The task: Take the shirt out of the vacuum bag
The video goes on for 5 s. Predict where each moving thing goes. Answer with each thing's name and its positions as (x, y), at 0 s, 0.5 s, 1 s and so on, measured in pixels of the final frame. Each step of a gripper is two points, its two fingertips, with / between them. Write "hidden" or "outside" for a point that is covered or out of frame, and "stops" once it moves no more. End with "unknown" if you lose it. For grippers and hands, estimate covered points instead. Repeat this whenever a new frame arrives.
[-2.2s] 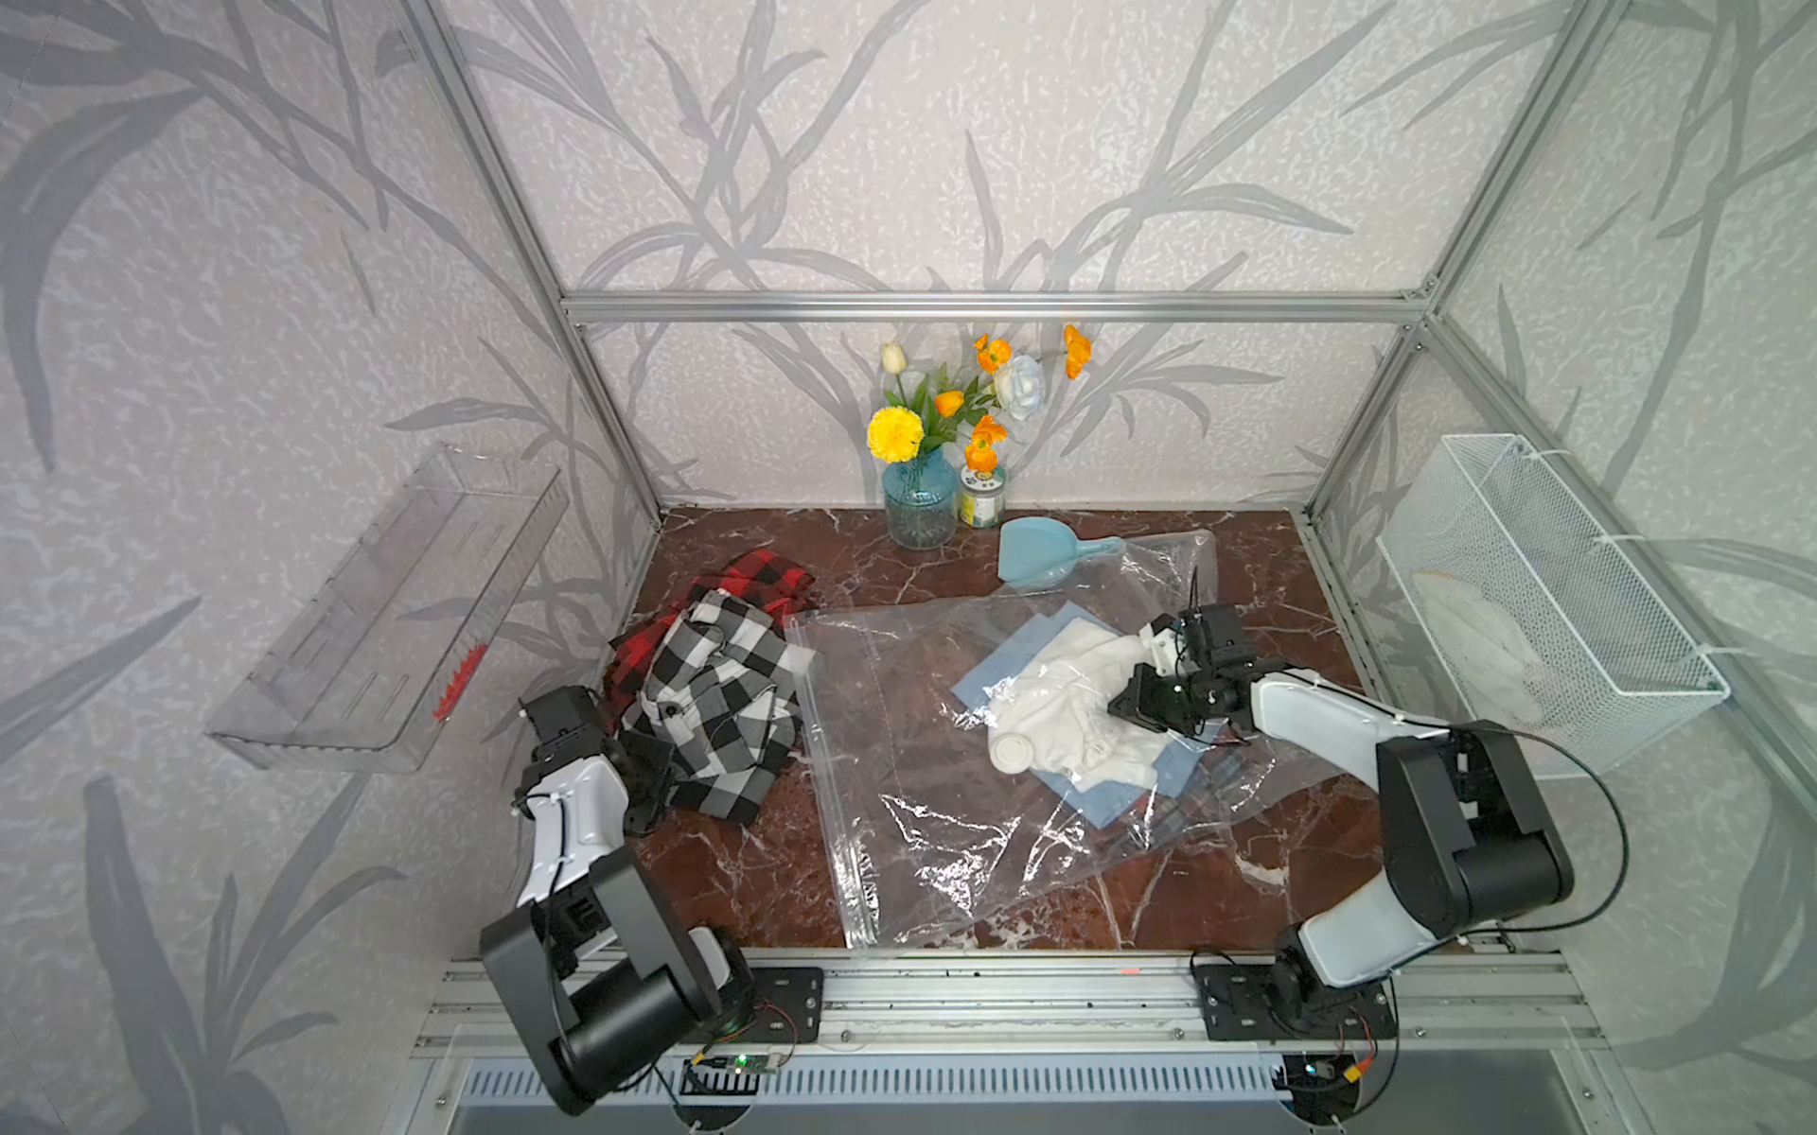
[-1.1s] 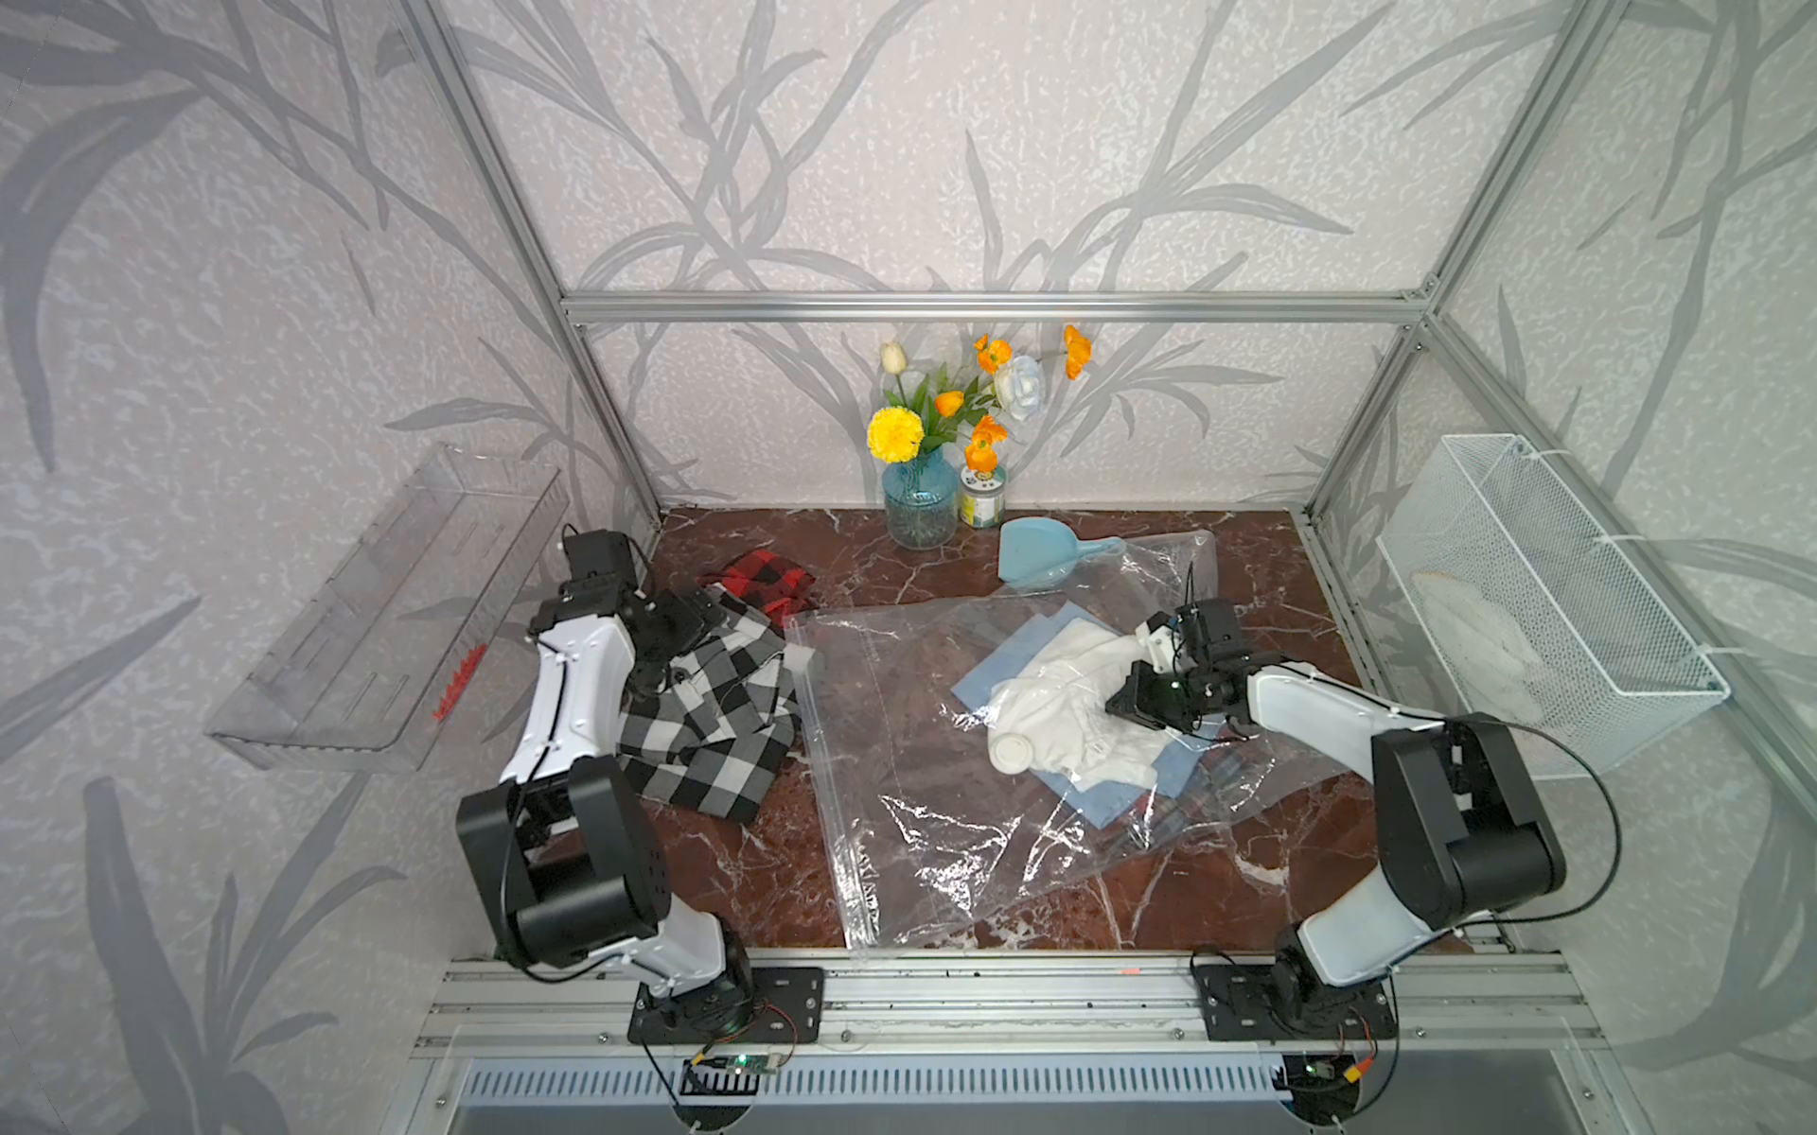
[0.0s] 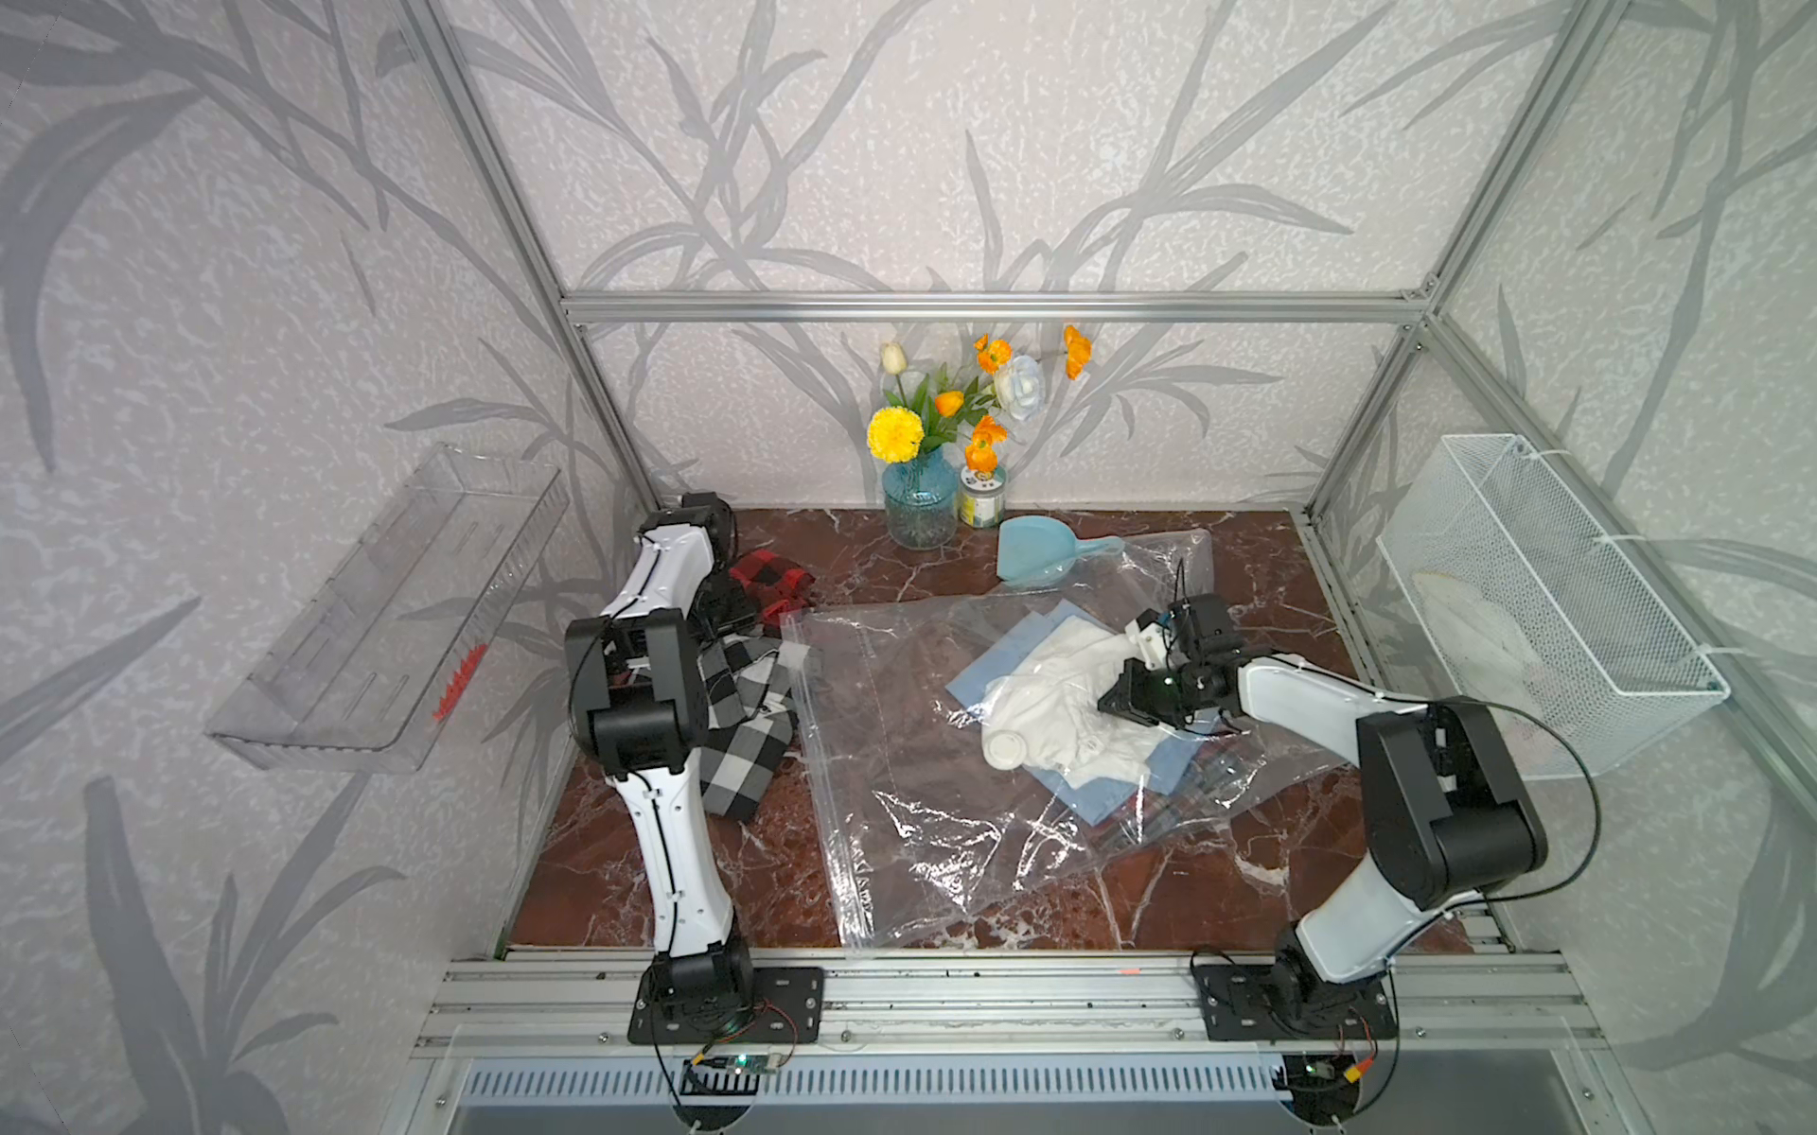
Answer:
black and white checked shirt: (713, 701) (711, 683) (710, 665) (711, 650) (709, 640) stops
left gripper: (752, 607)/(744, 619) (733, 585)/(725, 595) (715, 562)/(706, 571) (718, 549)/(710, 558) (742, 568)/(731, 583) (773, 625)/(755, 656) (803, 693)/(784, 724) (838, 743)/(821, 770) (881, 742)/(863, 775) (880, 772)/(856, 812) (884, 773)/(859, 813)
right gripper: (1096, 701)/(1104, 712) (1096, 701)/(1104, 712) (1096, 701)/(1104, 712) (1094, 701)/(1103, 712) (1097, 700)/(1105, 712) (1107, 696)/(1115, 710) (1114, 695)/(1123, 709) (1119, 696)/(1128, 710) (1112, 700)/(1125, 715) (1008, 726)/(1040, 742) (886, 753)/(922, 766)

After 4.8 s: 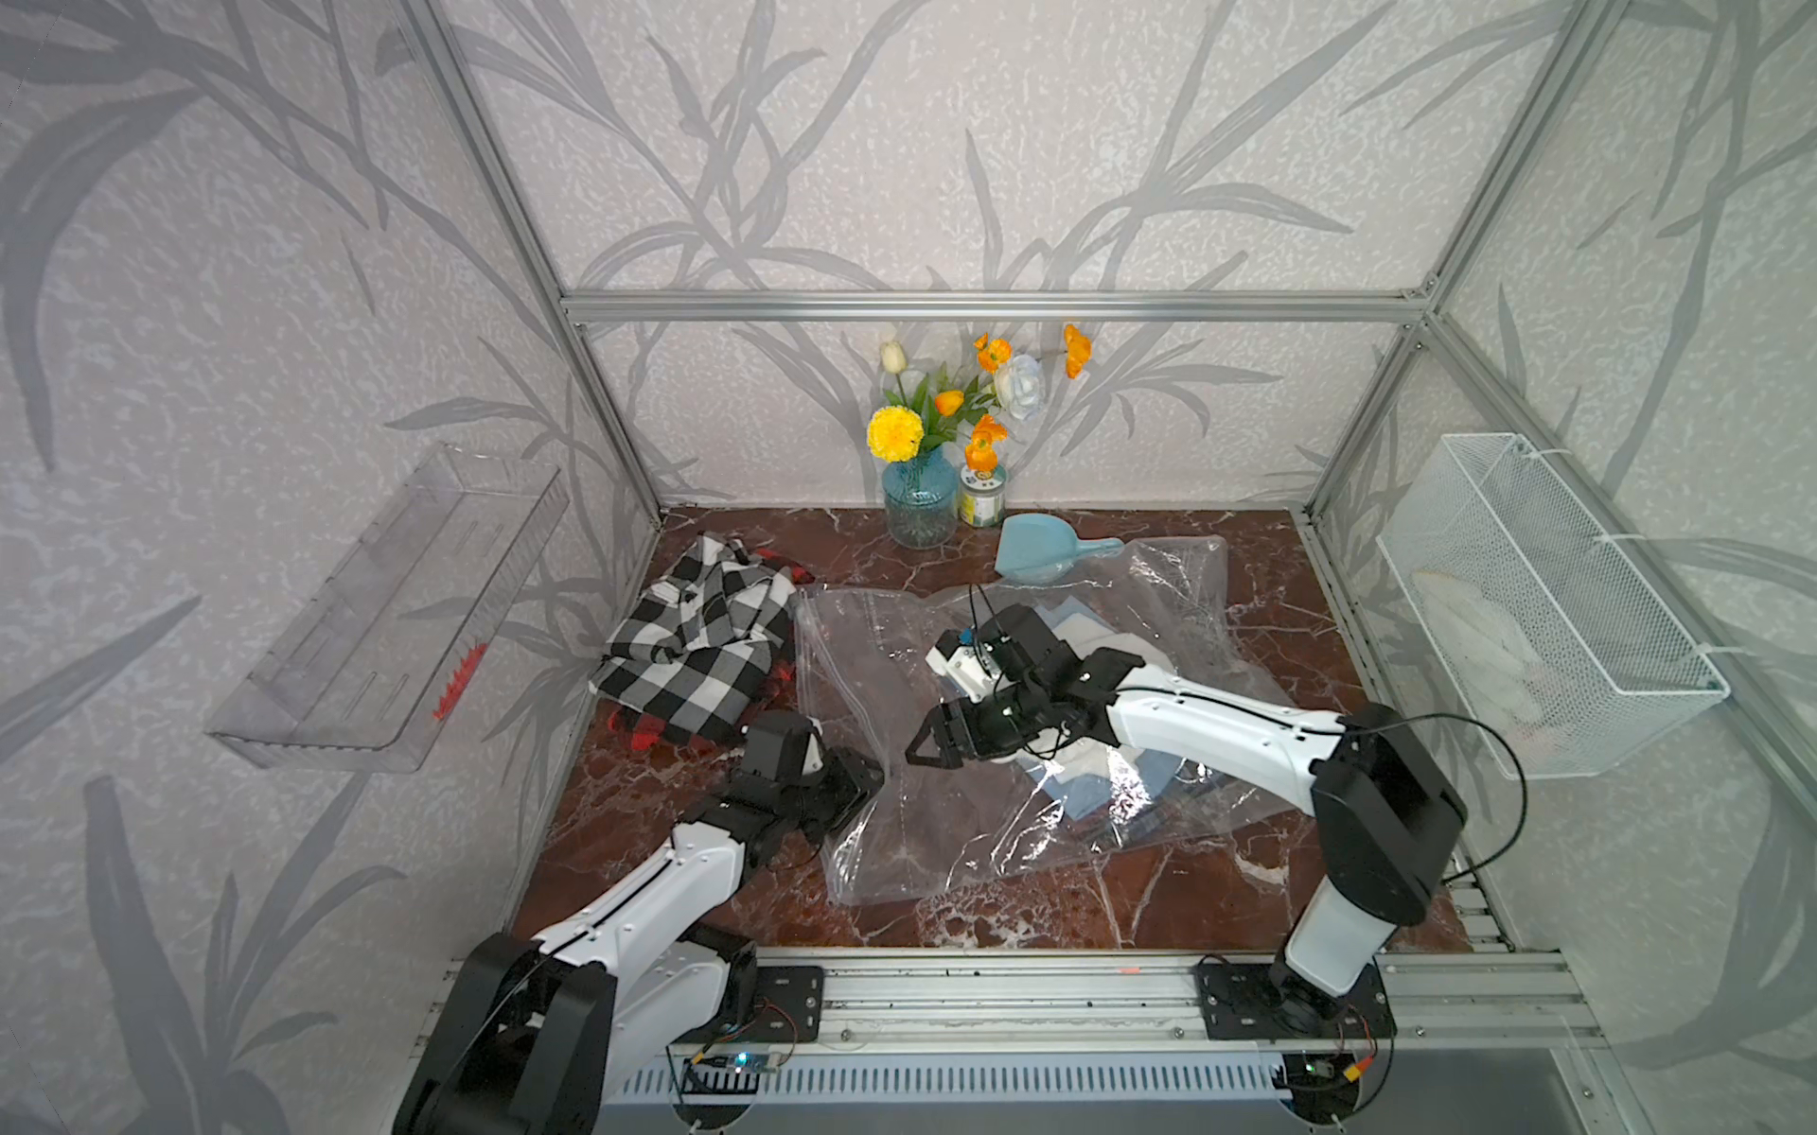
white shirt: (1076, 707) (1076, 707) (1079, 709) (1071, 704) (1073, 704) (1073, 704) (1073, 704) (1073, 706) (1058, 715) (1020, 730) (969, 744)
left gripper: (883, 772)/(857, 812) (886, 775)/(860, 814) (880, 766)/(855, 806) (912, 745)/(895, 774) (945, 754)/(928, 780) (957, 745)/(943, 774) (961, 736)/(948, 764) (970, 714)/(962, 737) (946, 741)/(941, 753) (918, 756)/(913, 768) (867, 763)/(864, 775)
right gripper: (906, 752)/(945, 766) (863, 755)/(894, 766) (891, 746)/(908, 760) (907, 738)/(924, 755) (915, 738)/(932, 755) (920, 738)/(937, 755) stops

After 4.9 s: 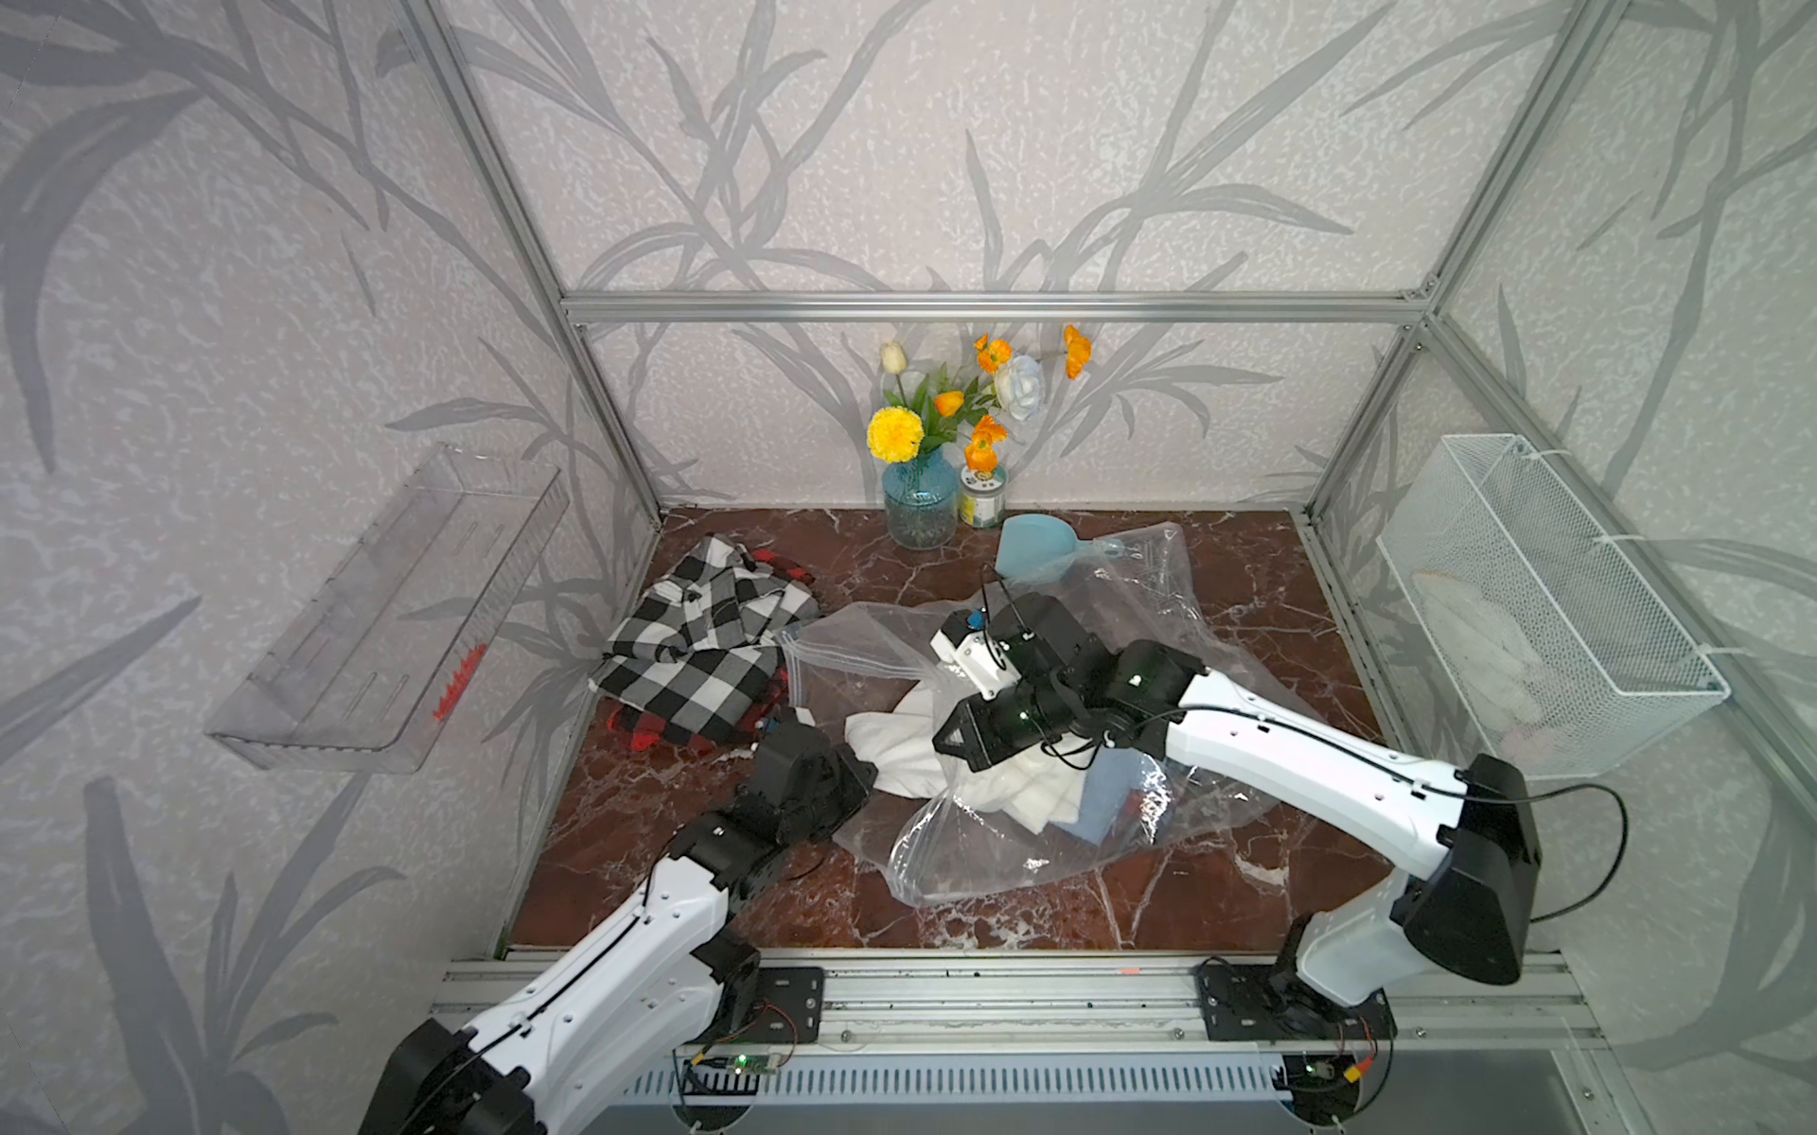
white shirt: (974, 743) (941, 751) (910, 758) (896, 764) (884, 764) (878, 765) (877, 766) (877, 766) (877, 764) (836, 770) (779, 747)
left gripper: (872, 763)/(869, 775) (835, 765)/(832, 776) (799, 765)/(797, 776) (777, 747)/(778, 758) (760, 731)/(765, 742) (757, 746)/(791, 771) (769, 766)/(810, 787) (768, 762)/(796, 782) (771, 751)/(785, 764) (752, 715)/(761, 726) (726, 655)/(734, 667)
right gripper: (931, 741)/(948, 758) (947, 742)/(966, 759) (967, 742)/(987, 759) (1030, 720)/(1062, 745) (1047, 727)/(1084, 750) (1040, 737)/(1077, 755) (1039, 738)/(1076, 755) (1039, 738)/(1076, 755) (1034, 733)/(1069, 750) (1031, 739)/(1049, 751) (1031, 735)/(1043, 746)

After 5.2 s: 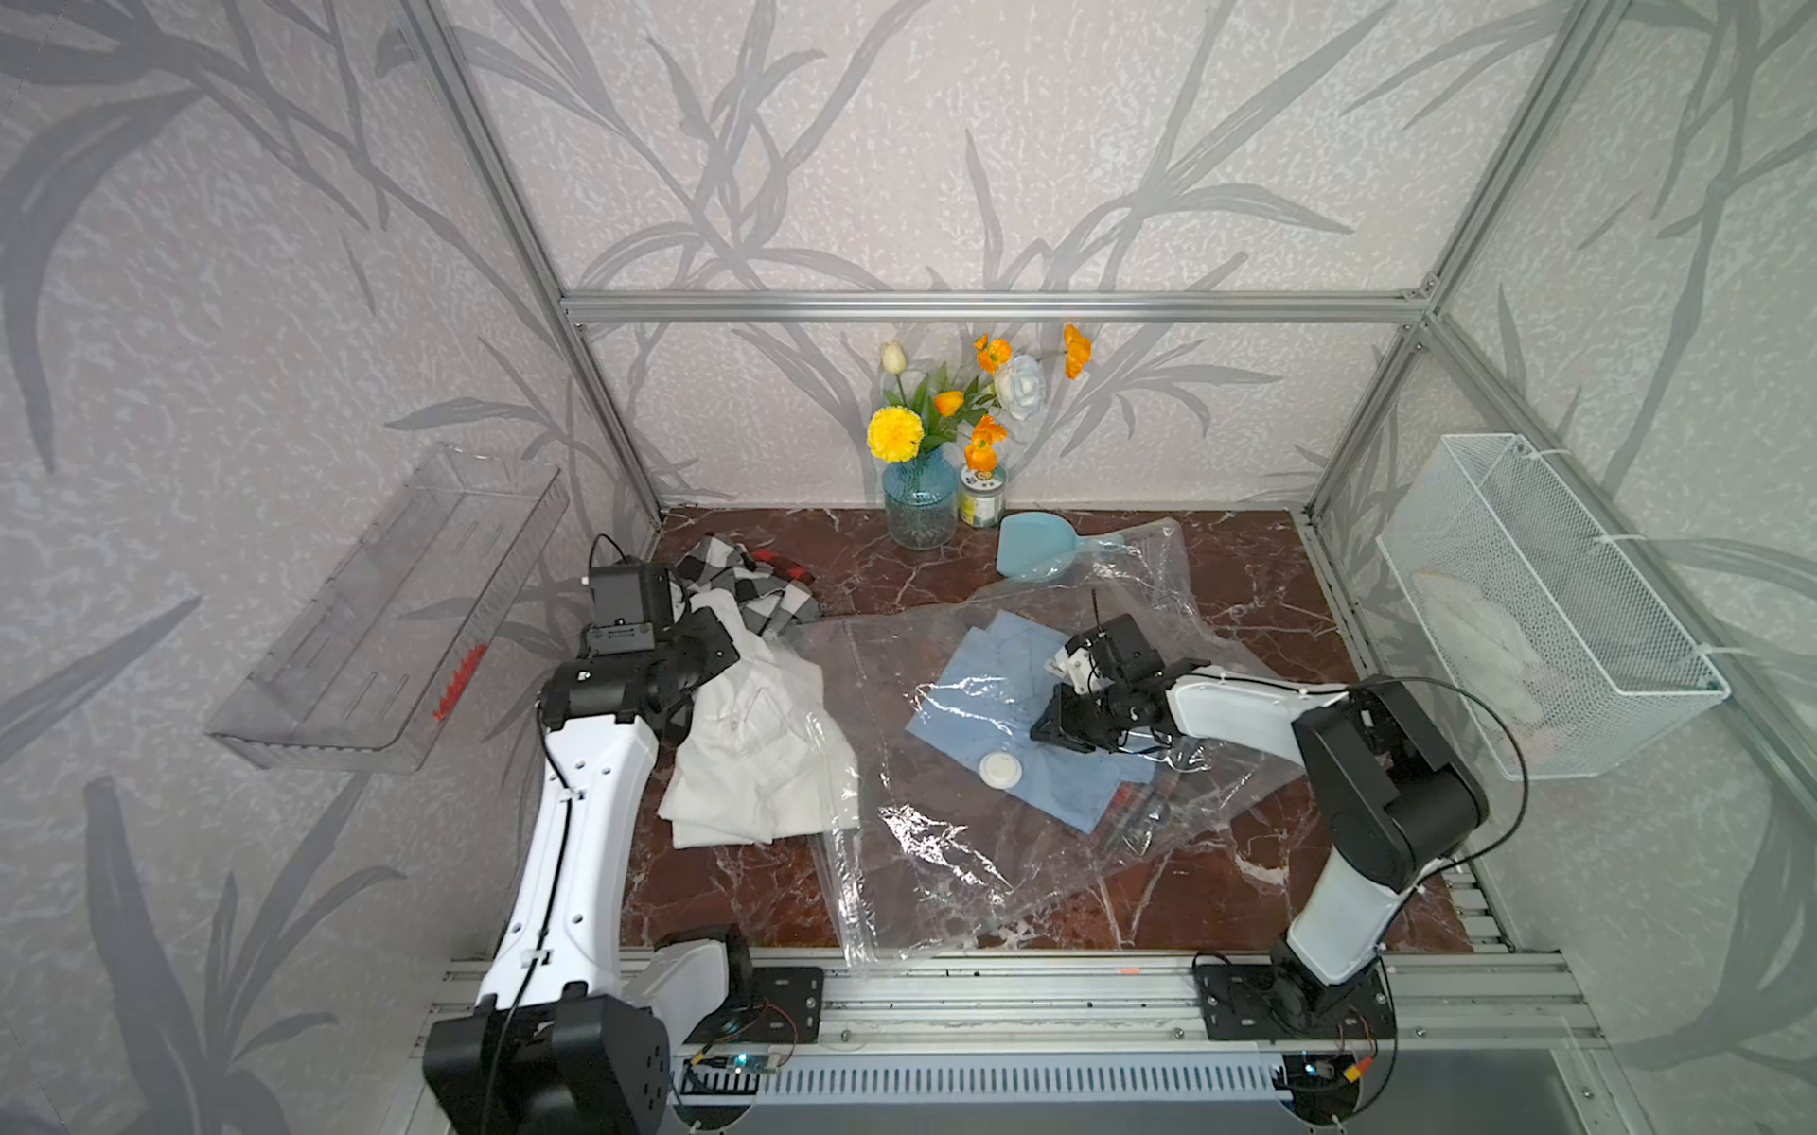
white shirt: (755, 735) (730, 696) (730, 671) (730, 653) stops
light blue shirt: (1033, 721) (1036, 713) (1040, 708) (1042, 704) (1042, 704) (1042, 704) (1042, 704) (1044, 703) (1054, 700) (1072, 699) (1077, 701)
clear plastic vacuum bag: (1033, 741) (1040, 731) (1043, 728) (1045, 724) (1045, 724) (1045, 724) (1045, 724) (1047, 723) (1061, 718) (1080, 710) (1085, 712)
orange and grey plaid shirt: (1053, 726) (1055, 719) (1056, 717) (1056, 715) (1056, 715) (1056, 715) (1056, 715) (1057, 714) (1066, 711) (1086, 707) (1090, 707)
left gripper: (715, 630)/(724, 641) (709, 575)/(718, 587) (710, 546)/(718, 557) (704, 519)/(710, 531) (698, 512)/(704, 524) (711, 509)/(722, 542) (743, 547)/(755, 598) (822, 742)/(805, 778) (898, 766)/(881, 797) (949, 792)/(932, 820) (953, 807)/(936, 833)
right gripper: (1031, 732)/(1042, 743) (1033, 724)/(1044, 735) (1037, 719)/(1048, 730) (1039, 715)/(1050, 726) (1039, 715)/(1050, 726) (1042, 714)/(1058, 726) (1033, 719)/(1059, 734) (977, 762)/(1014, 783) (931, 834)/(972, 858) (935, 855)/(977, 886) (947, 812)/(973, 841)

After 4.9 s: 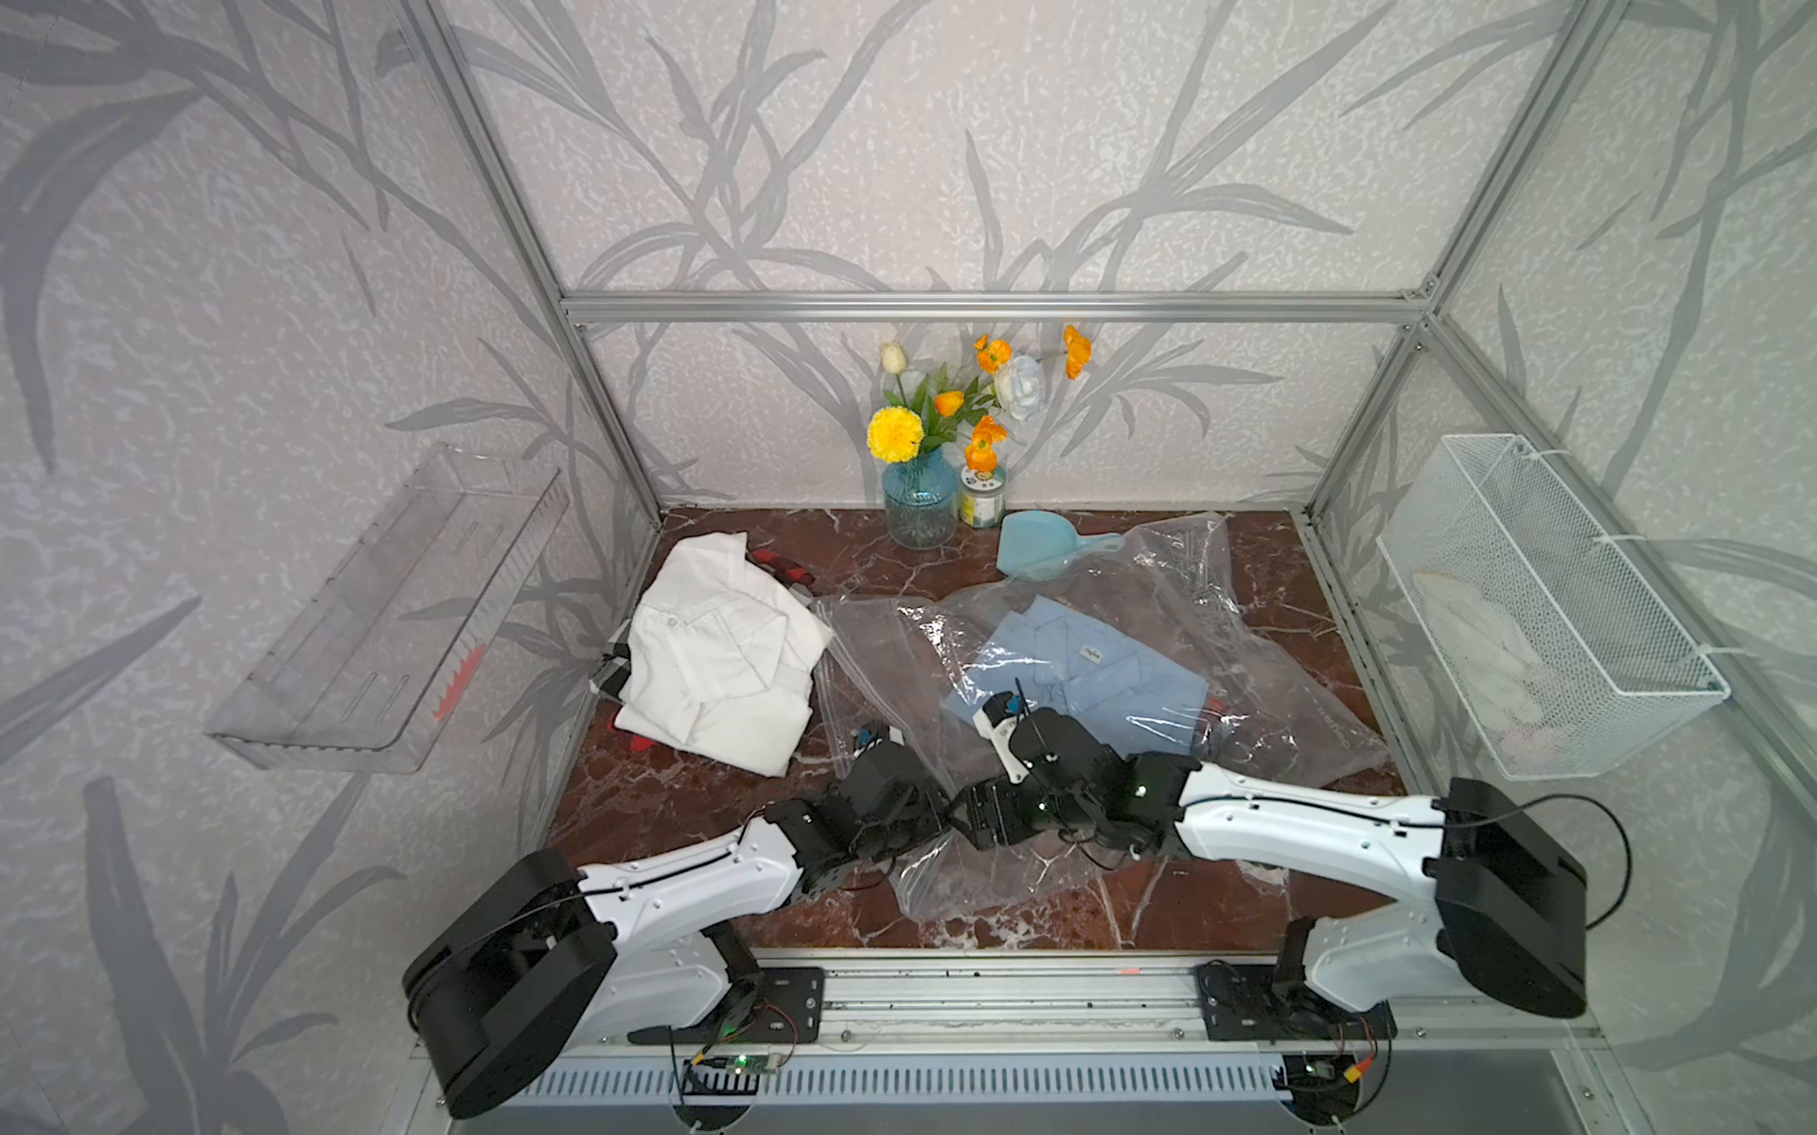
left gripper: (954, 806)/(937, 831) (948, 812)/(931, 840) (894, 778)/(884, 809) (926, 738)/(915, 771) (952, 714)/(945, 746) (967, 707)/(964, 739) (964, 683)/(968, 712) (961, 678)/(970, 705) (965, 692)/(973, 718) (955, 687)/(963, 708) (933, 668)/(940, 686)
right gripper: (948, 814)/(977, 846) (943, 800)/(960, 823) (952, 777)/(971, 799) (956, 770)/(978, 792) (961, 769)/(984, 792) (964, 771)/(987, 796) (1002, 744)/(1038, 783) (1045, 735)/(1081, 774) (1071, 752)/(1100, 784) (1085, 755)/(1110, 785) (1103, 756)/(1123, 783)

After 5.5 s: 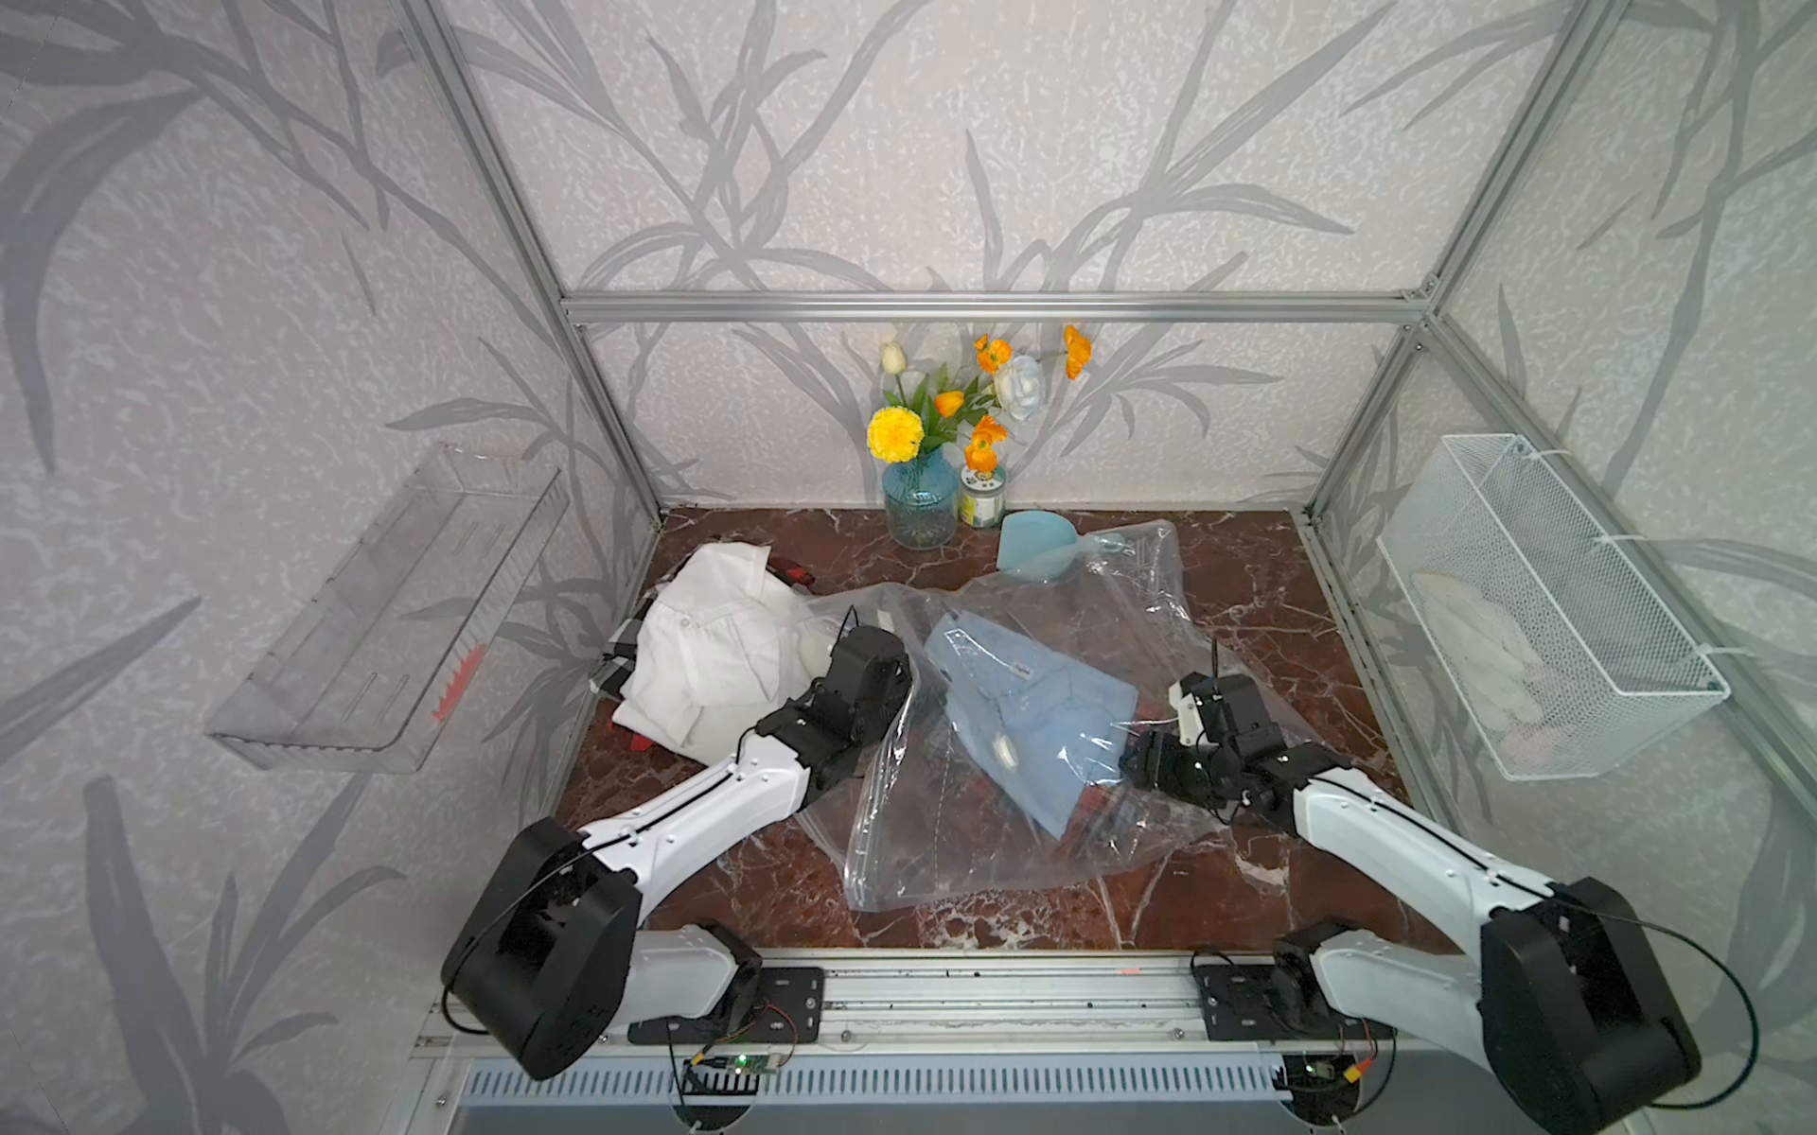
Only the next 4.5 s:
light blue shirt: (1036, 718) (1052, 713) (1067, 708) (1024, 712) (941, 721) (862, 732) (785, 715) (759, 702) (747, 685) (735, 667)
left gripper: (911, 650)/(917, 664) (934, 647)/(938, 662) (956, 645)/(960, 659) (922, 646)/(923, 660) (850, 648)/(848, 662) (783, 647)/(780, 661) (739, 602)/(736, 616) (730, 576)/(726, 588) (730, 554)/(724, 567) (730, 532)/(722, 546)
right gripper: (1121, 758)/(1136, 780) (1140, 751)/(1152, 770) (1159, 743)/(1169, 759) (1168, 740)/(1177, 754) stops

